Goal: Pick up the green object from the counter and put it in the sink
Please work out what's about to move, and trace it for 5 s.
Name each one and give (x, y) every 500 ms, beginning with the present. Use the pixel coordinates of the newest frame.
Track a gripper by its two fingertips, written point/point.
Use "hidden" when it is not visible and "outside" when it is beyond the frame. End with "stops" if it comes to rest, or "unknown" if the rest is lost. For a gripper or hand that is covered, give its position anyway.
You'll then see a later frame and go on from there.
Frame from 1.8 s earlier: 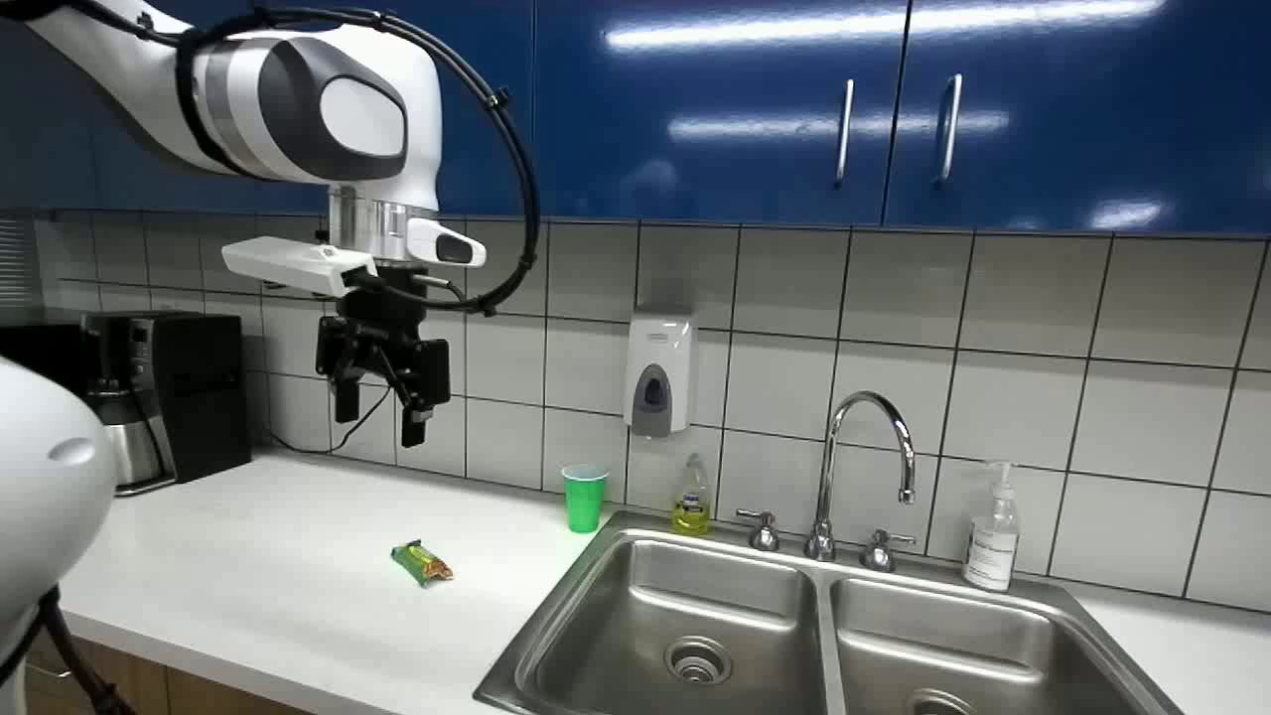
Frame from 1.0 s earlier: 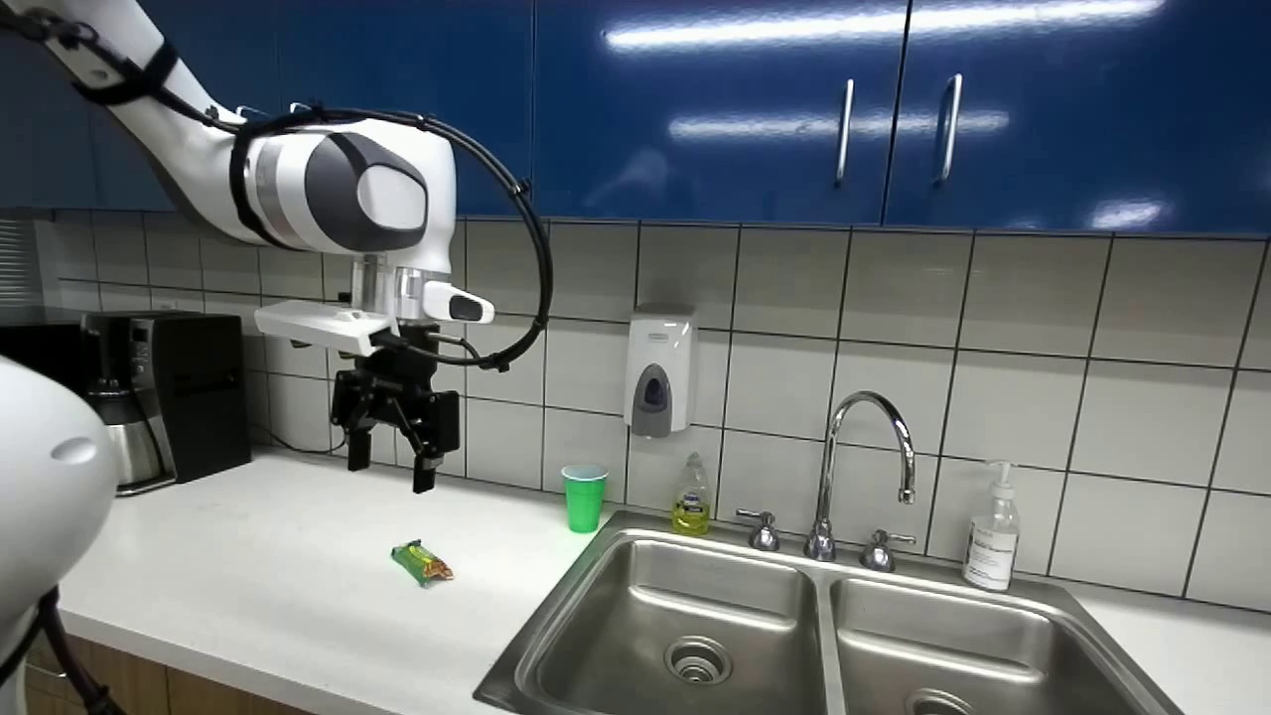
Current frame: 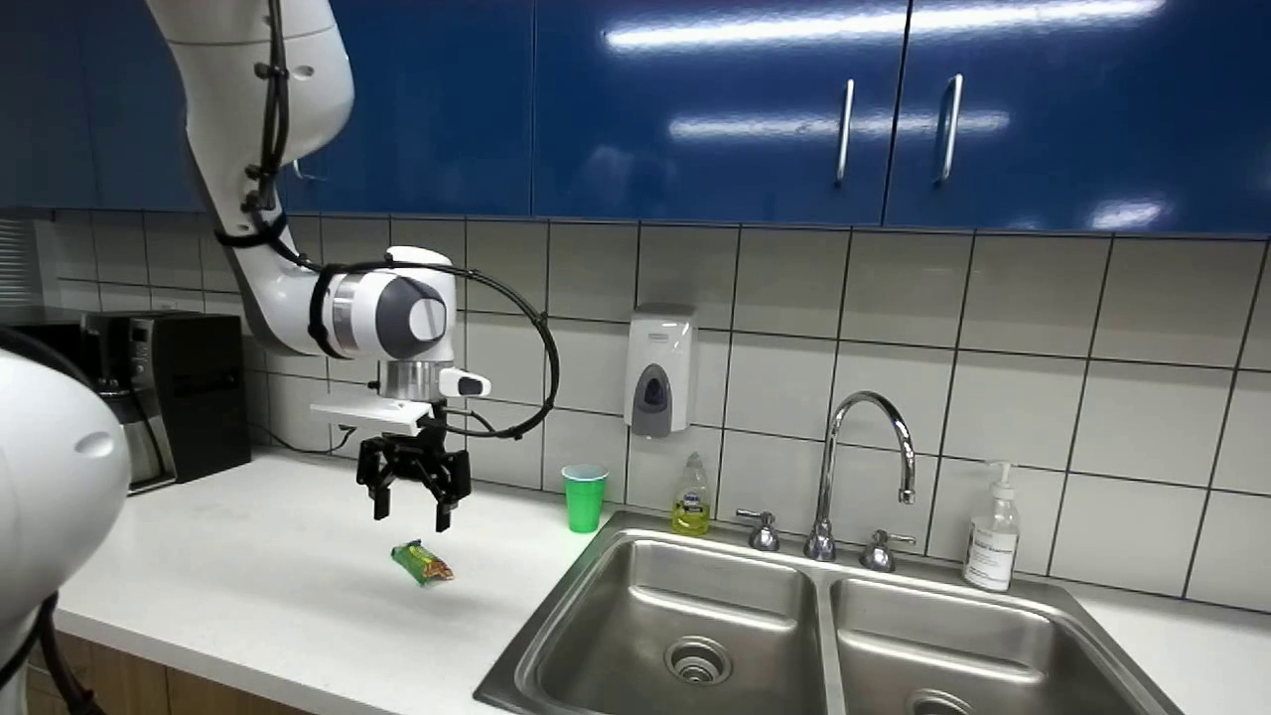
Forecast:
gripper: (443, 528)/(384, 519) (438, 534)/(387, 523) (438, 536)/(394, 525) (439, 544)/(399, 534) (442, 549)/(403, 539) (442, 552)/(403, 541) (440, 552)/(397, 543) (447, 548)/(396, 546) (436, 544)/(378, 548) (442, 543)/(383, 555) (443, 542)/(386, 557)

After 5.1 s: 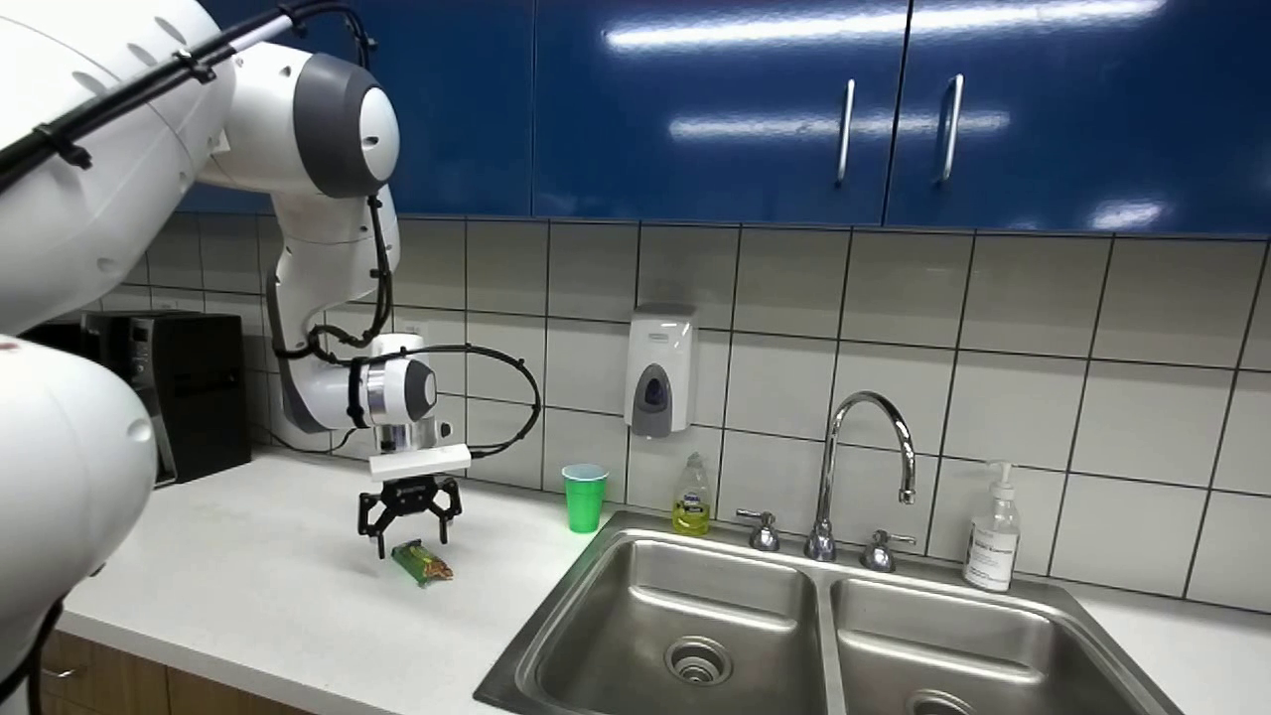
green snack bar packet: (421, 562) (421, 562) (421, 562) (421, 562) (421, 563) (423, 564) (423, 563) (426, 552) (418, 543) (405, 536) (416, 532)
gripper: (441, 542)/(386, 557) (443, 542)/(390, 558) (442, 550)/(388, 565) (443, 554)/(390, 569) (441, 557)/(396, 570) (432, 564)/(409, 571) (433, 564)/(410, 570) (436, 551)/(413, 557) (434, 537)/(411, 542) (421, 537)/(397, 538) (433, 530)/(412, 527)

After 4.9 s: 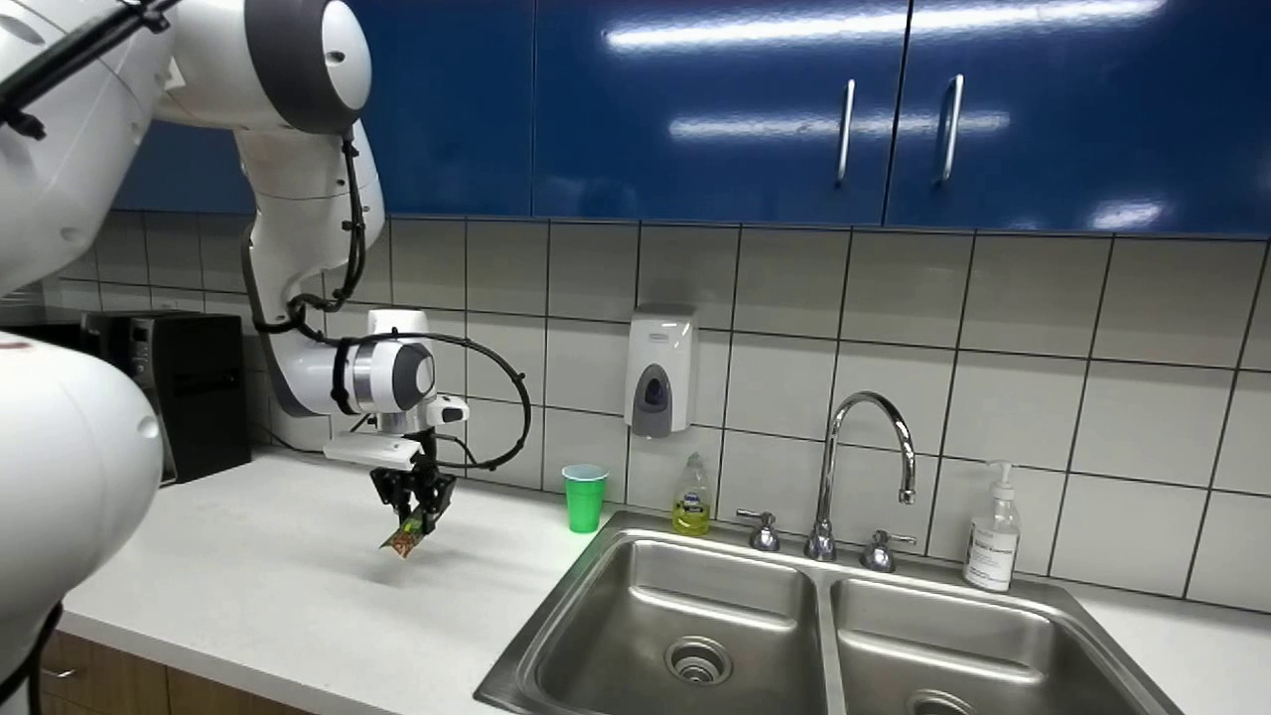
green snack bar packet: (409, 532) (458, 527) (511, 537) (571, 556) (616, 578) (646, 610) (651, 645) (655, 678) (653, 689) stops
gripper: (428, 531)/(407, 528) (475, 529)/(458, 524) (523, 544)/(507, 536) (583, 567)/(569, 555) (626, 587)/(613, 574) (657, 622)/(643, 609) (663, 669)/(649, 656) (666, 690)/(652, 676) (665, 703)/(651, 690) (673, 698)/(647, 676) (678, 652)/(646, 626)

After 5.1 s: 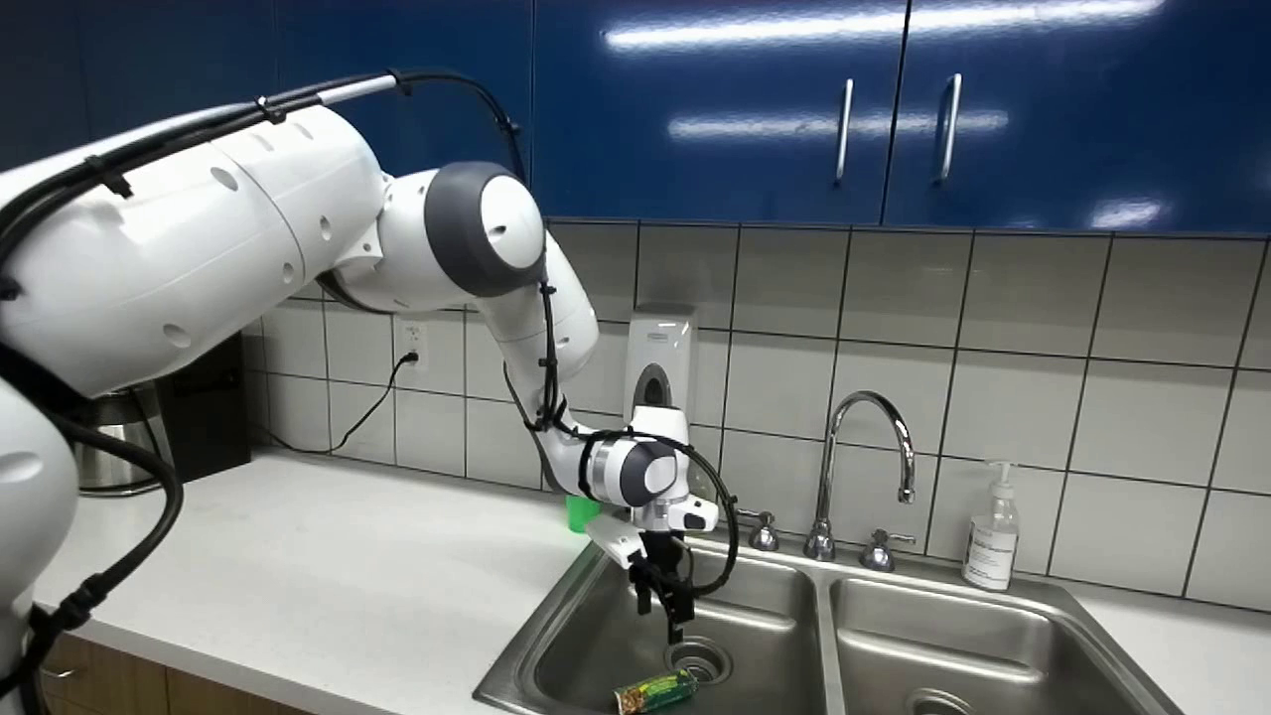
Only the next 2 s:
gripper: (677, 644)/(645, 618) (657, 591)/(626, 566) (569, 569)/(529, 547) (477, 572)/(429, 554) (471, 572)/(423, 554)

